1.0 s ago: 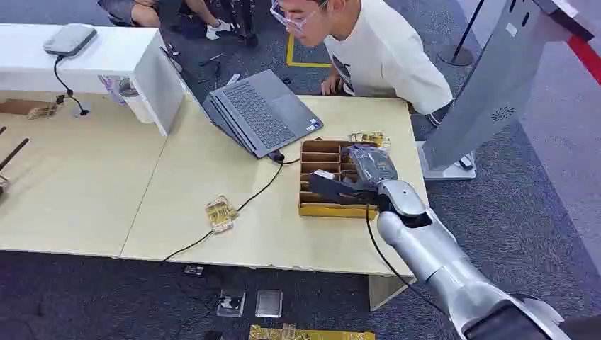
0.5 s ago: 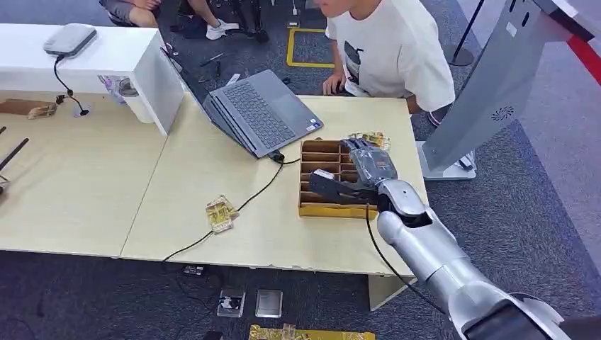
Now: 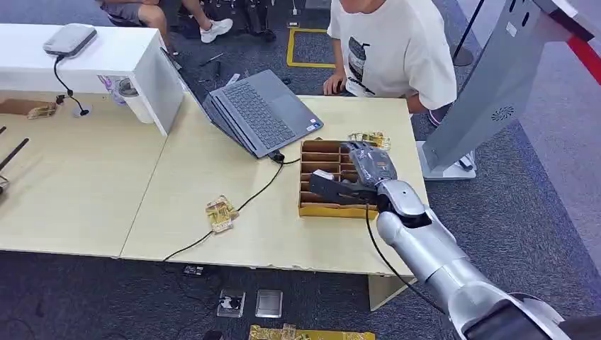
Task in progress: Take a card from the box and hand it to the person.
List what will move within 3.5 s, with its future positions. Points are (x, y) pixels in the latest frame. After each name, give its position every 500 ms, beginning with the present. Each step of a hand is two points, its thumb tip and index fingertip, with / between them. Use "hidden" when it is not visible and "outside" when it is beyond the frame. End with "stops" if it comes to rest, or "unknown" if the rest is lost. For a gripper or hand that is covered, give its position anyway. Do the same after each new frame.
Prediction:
robot hand: (345, 180)/(340, 144) (345, 180)/(341, 147) (345, 180)/(341, 151) (345, 178)/(342, 163) (346, 179)/(343, 173) (346, 180)/(344, 174) (349, 162)/(346, 154) (352, 144)/(348, 135)
left hand of person in white shirt: (342, 89)/(334, 93) (342, 89)/(335, 93) (341, 89)/(334, 93) (339, 89)/(332, 93) (332, 91)/(325, 95) (330, 80)/(318, 85) (314, 79)/(301, 84) (299, 79)/(285, 83)
right hand of person in white shirt: outside outside outside outside outside (351, 95)/(347, 100) (358, 104)/(355, 112) (365, 114)/(362, 124)
hand of person in olive shirt: outside outside outside (185, 41)/(183, 47) (225, 69)/(221, 75) (253, 69)/(249, 76) (255, 66)/(252, 72) (257, 62)/(254, 68)

